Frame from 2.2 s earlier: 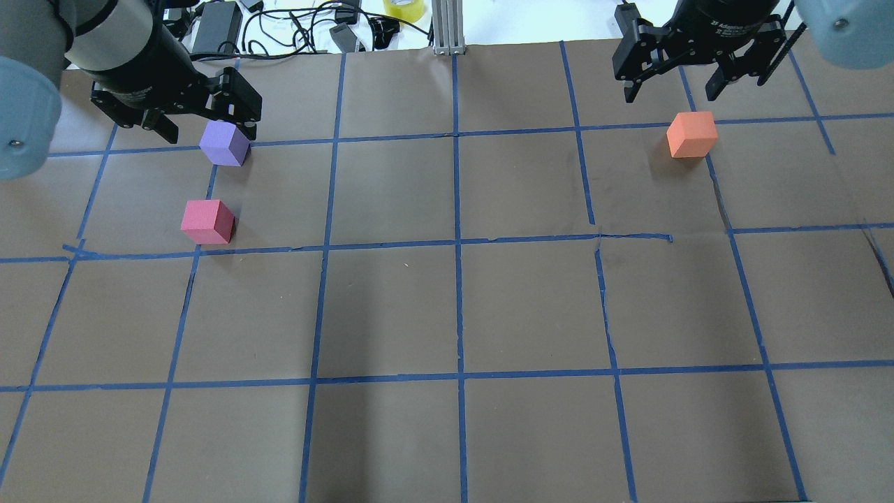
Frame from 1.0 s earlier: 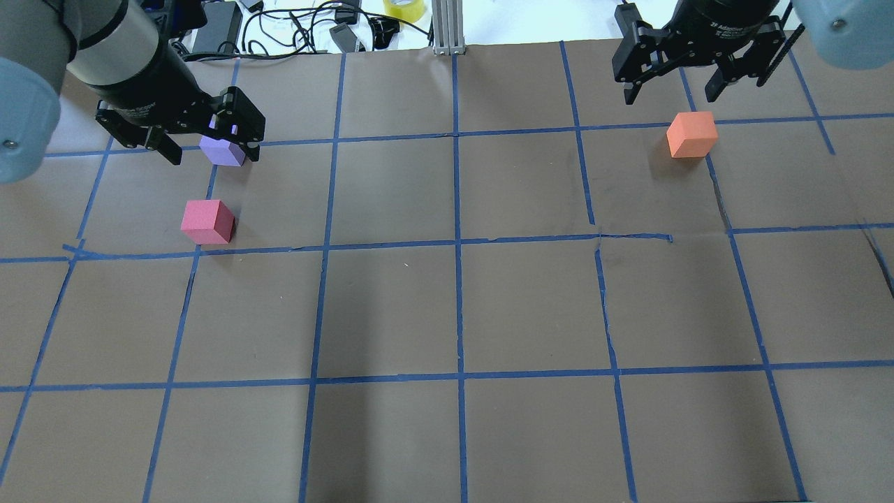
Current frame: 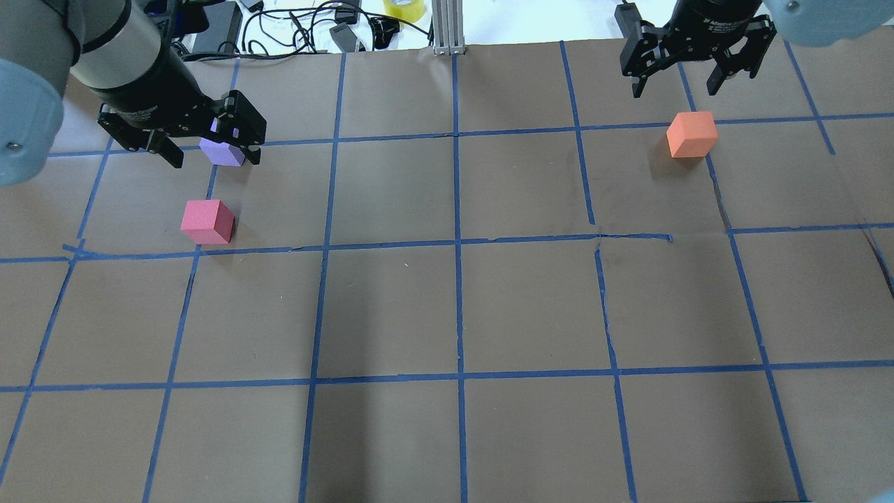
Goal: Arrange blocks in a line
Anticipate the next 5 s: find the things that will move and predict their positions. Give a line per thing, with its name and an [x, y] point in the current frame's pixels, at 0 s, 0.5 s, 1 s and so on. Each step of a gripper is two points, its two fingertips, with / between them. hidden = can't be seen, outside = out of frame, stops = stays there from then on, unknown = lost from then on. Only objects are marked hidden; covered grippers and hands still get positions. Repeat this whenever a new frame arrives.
orange block: [691, 134] [691, 134] [691, 134] [691, 134] [689, 132] [629, 119] [508, 122] [445, 133] [437, 140] stops
robot's left gripper: [186, 163]/[256, 159] [186, 164]/[257, 159] [186, 164]/[256, 160] [187, 164]/[257, 160] [186, 164]/[256, 160] [184, 163]/[255, 159] [175, 158]/[246, 155] [169, 157]/[240, 155] [171, 160]/[242, 159] [173, 161]/[243, 159] [169, 150]/[239, 150]
robot's right gripper: [641, 90]/[709, 88] [664, 79]/[720, 78] [679, 100]/[728, 96] [674, 119]/[721, 115] [677, 127]/[710, 124] [624, 108]/[651, 104] [484, 118]/[512, 116] [426, 129]/[453, 128] [421, 134]/[450, 134] [414, 133]/[459, 132] [420, 107]/[469, 104]

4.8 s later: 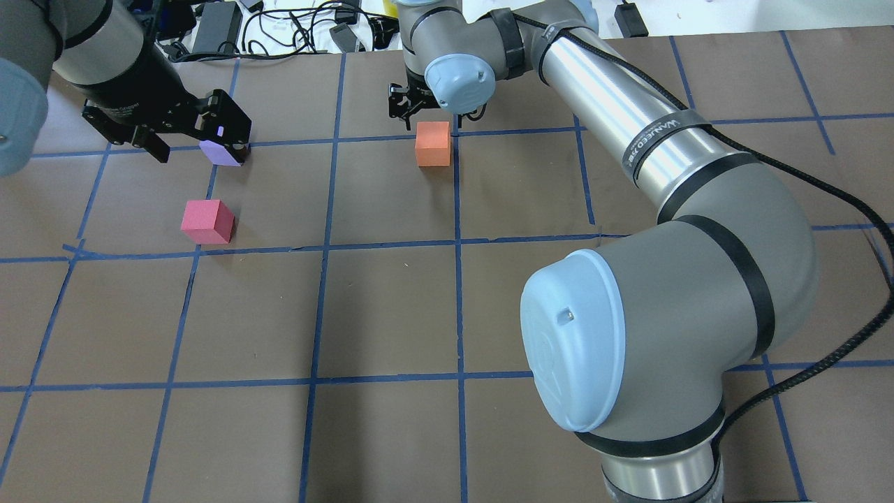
orange block: [433, 144] [433, 144] [433, 144] [433, 144] [433, 144] [433, 144] [433, 144] [433, 144] [396, 129] [352, 112] [305, 97]
robot's left gripper: [171, 157]/[241, 156] [170, 139]/[239, 139] [215, 97]/[275, 95] [300, 82]/[354, 76] [366, 96]/[415, 91] [395, 119]/[440, 111] [409, 135]/[453, 125] [416, 137]/[457, 128] [421, 134]/[448, 129] [380, 108]/[405, 105] [290, 89]/[315, 84]
robot's right gripper: [415, 123]/[461, 122] [443, 80]/[498, 76] [546, 83]/[616, 78] [587, 90]/[666, 86] [592, 90]/[672, 85] [606, 99]/[687, 96] [610, 117]/[690, 114] [608, 118]/[687, 116] [607, 104]/[686, 103] stops

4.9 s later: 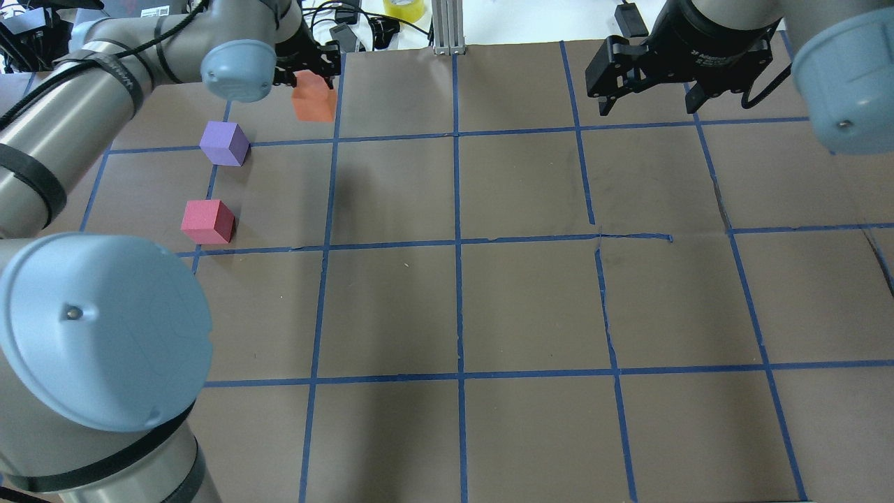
orange block: [313, 96] [244, 109] [202, 142] [201, 154] [204, 163] [209, 172] [211, 175] [214, 179] stops
robot's left gripper: [300, 89]/[325, 85] [229, 103]/[254, 98] [193, 136]/[217, 131] [191, 146]/[216, 141] [196, 154]/[220, 151] [202, 166]/[226, 162] [204, 169]/[228, 165] [206, 171]/[229, 167] [208, 175]/[232, 171] [199, 175]/[236, 170] [190, 169]/[235, 163]

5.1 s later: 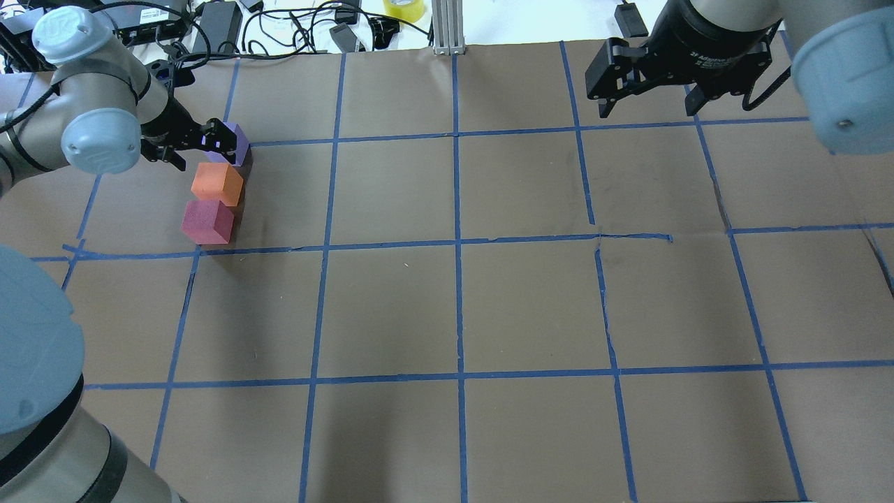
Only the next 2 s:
robot's left gripper: [188, 167]/[234, 160] [183, 142]/[238, 140] [220, 137]/[287, 136] [198, 150]/[274, 147] [193, 157]/[271, 154]

